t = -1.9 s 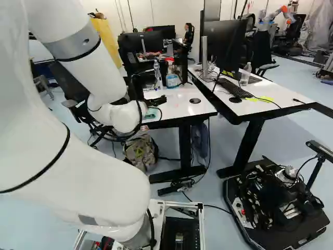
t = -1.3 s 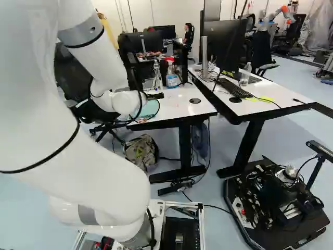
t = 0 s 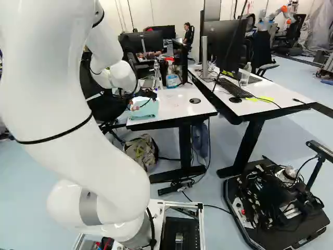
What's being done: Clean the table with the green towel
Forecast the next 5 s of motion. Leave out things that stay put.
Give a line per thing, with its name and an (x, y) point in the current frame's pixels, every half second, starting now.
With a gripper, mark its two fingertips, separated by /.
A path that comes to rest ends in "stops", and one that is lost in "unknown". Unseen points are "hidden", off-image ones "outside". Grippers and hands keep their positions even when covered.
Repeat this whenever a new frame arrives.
green towel: (144, 109) (144, 109) (144, 109) (144, 109) (144, 109) (144, 109) (144, 109) (147, 107) (152, 105) (160, 100) (167, 99)
robot's right gripper: (135, 106)/(155, 104) (135, 103)/(154, 101) (136, 107)/(155, 105) (137, 108)/(155, 106) (137, 109)/(155, 107) (143, 110)/(150, 109) (146, 108)/(147, 108) (147, 103)/(148, 103) (153, 98)/(155, 98) (160, 94)/(162, 94) (168, 94)/(169, 94)

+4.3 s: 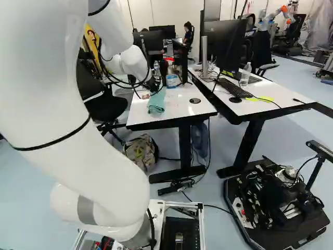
green towel: (157, 101) (164, 100) (171, 99) (175, 98) (175, 100) (174, 105) (174, 107) stops
robot's right gripper: (158, 95)/(159, 95) (165, 94)/(166, 94) (173, 93)/(174, 93) (176, 92)/(177, 92) (176, 94)/(177, 94) (176, 99)/(177, 99) (177, 103)/(178, 103) (176, 105)/(177, 105) (176, 108)/(177, 108) (176, 108)/(177, 108) (175, 105)/(176, 105)

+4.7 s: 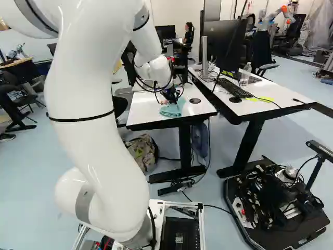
green towel: (173, 108) (173, 107) (174, 107) (174, 107) (174, 106) (173, 105) (172, 102) (171, 102) (168, 102) (164, 104) (160, 106)
robot's right gripper: (175, 107)/(177, 107) (175, 103)/(176, 103) (176, 104)/(177, 104) (178, 108)/(179, 108) (178, 107)/(179, 107) (175, 104)/(176, 104) (174, 102)/(175, 102) (173, 99)/(174, 99) (169, 99)/(170, 99) (165, 100)/(166, 100) (160, 102)/(161, 102)

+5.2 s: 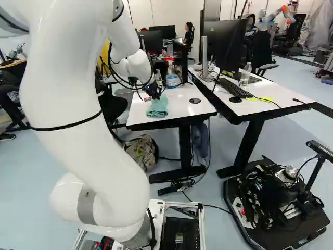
green towel: (158, 106) (158, 106) (158, 106) (159, 105) (161, 102) (164, 99) (168, 96) (169, 96) (169, 98) stops
robot's right gripper: (159, 102)/(160, 102) (159, 102)/(160, 102) (159, 102)/(160, 102) (159, 101)/(160, 101) (161, 97)/(162, 97) (165, 95)/(166, 95) (169, 92)/(170, 92) (170, 91)/(171, 91) (171, 95)/(172, 95) (171, 98)/(172, 98) (171, 98)/(172, 98)

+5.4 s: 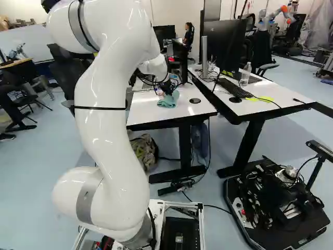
green towel: (169, 99) (169, 97) (169, 96) (168, 98) (168, 97) (169, 96) (168, 96) (168, 98) (167, 98) (165, 98) (162, 99)
robot's right gripper: (171, 98)/(172, 98) (171, 96)/(172, 97) (171, 96)/(172, 96) (171, 98)/(172, 98) (171, 97)/(172, 97) (171, 95)/(172, 95) (170, 96)/(171, 96) (170, 98)/(171, 98) (169, 96)/(170, 97) (166, 95)/(167, 95) (162, 96)/(163, 96)

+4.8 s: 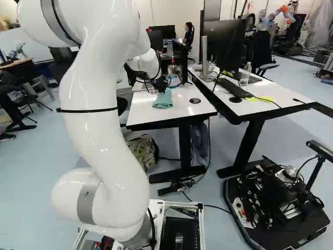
green towel: (163, 98) (159, 99) (156, 101) (156, 98) (162, 96) (167, 93) (168, 92) (168, 93) (168, 94) stops
robot's right gripper: (164, 96)/(165, 96) (160, 97)/(161, 97) (157, 98)/(158, 98) (158, 94)/(159, 94) (164, 92)/(165, 92) (169, 90)/(170, 90) (170, 89)/(171, 89) (170, 91)/(171, 91) (170, 95)/(171, 95) stops

